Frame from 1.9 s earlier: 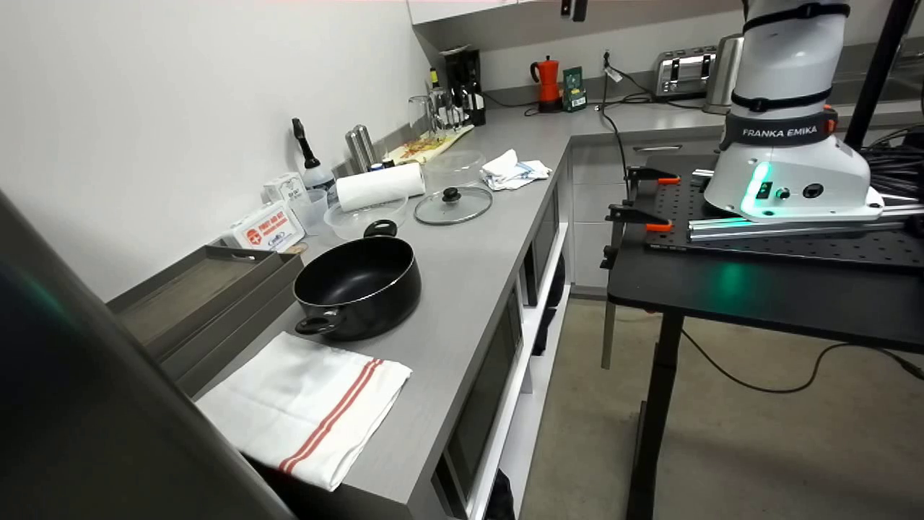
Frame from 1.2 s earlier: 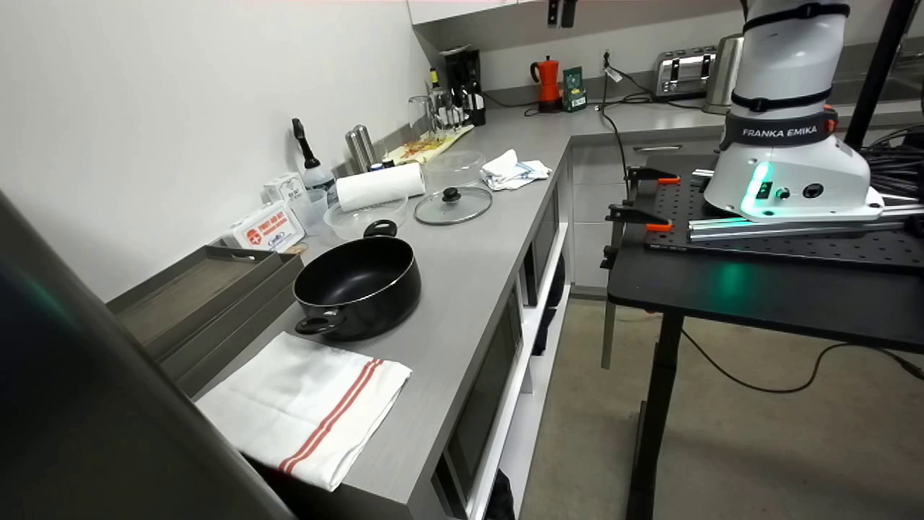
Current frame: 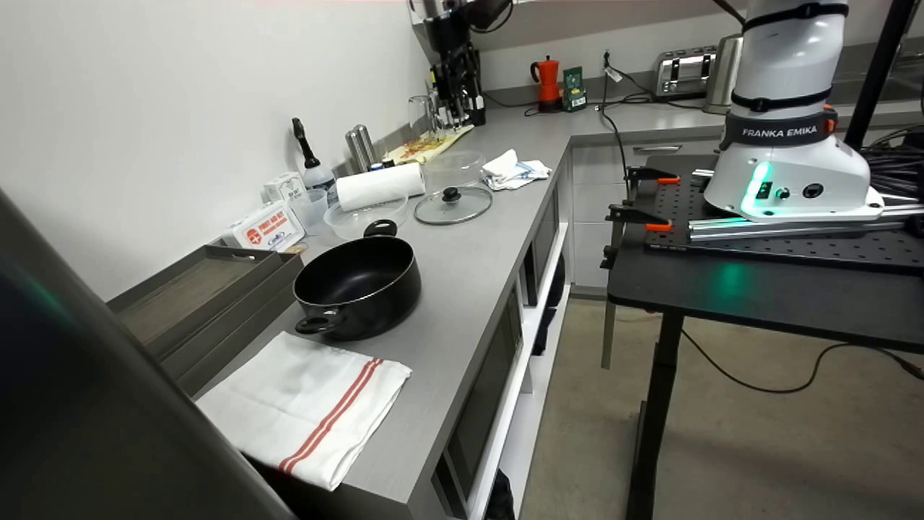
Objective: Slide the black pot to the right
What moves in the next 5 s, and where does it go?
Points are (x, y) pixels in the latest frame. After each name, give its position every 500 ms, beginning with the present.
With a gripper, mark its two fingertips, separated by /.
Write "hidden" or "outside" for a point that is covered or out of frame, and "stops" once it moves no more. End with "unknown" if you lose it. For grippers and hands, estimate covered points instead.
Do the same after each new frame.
gripper: (471, 98)/(457, 118) (429, 121)/(414, 142) (406, 143)/(390, 165) (393, 173)/(377, 194) (379, 193)/(365, 216) (376, 217)/(364, 242) (388, 234)/(380, 258) (396, 244)/(390, 268) (400, 247)/(395, 272) (404, 249)/(400, 274) (408, 249)/(402, 273)

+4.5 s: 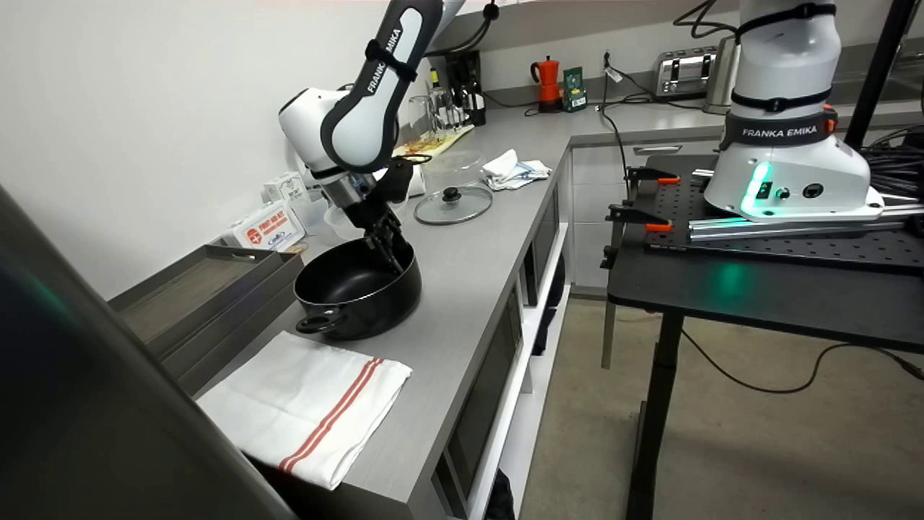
black pot: (357, 287) (362, 286) (371, 279) (388, 267) (404, 254) (416, 245) (426, 237) (432, 234) (436, 232) (442, 228) (446, 227)
gripper: (404, 249)/(399, 274) (408, 249)/(402, 273) (411, 241)/(404, 264) (420, 230)/(412, 251) (430, 220)/(420, 239) (439, 213)/(429, 230) (451, 205)/(439, 222) (460, 201)/(449, 216) (468, 200)/(458, 215) (477, 198)/(468, 213) (483, 197)/(473, 211)

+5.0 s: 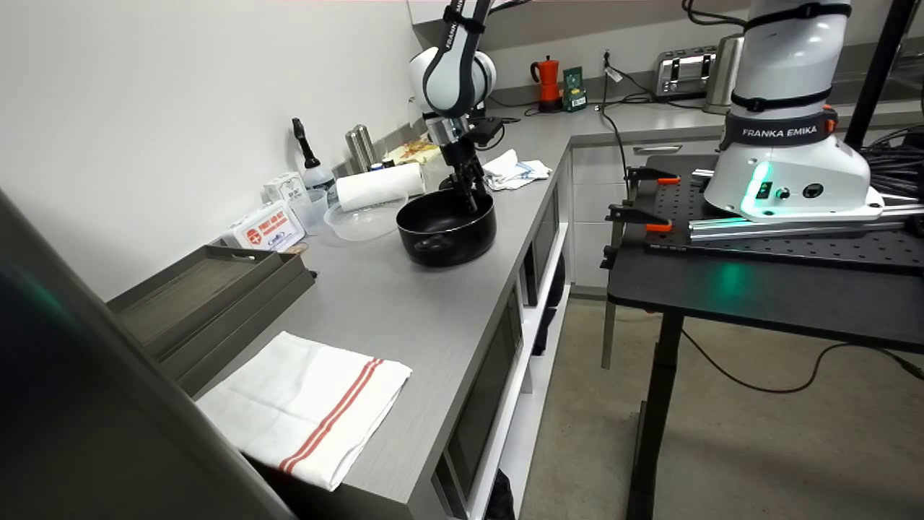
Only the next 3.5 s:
gripper: (483, 197)/(473, 211) (489, 197)/(480, 212) (498, 200)/(489, 214) (499, 198)/(490, 212) (491, 198)/(483, 212) (473, 194)/(466, 209) (468, 167)/(459, 181) (483, 145)/(475, 159)

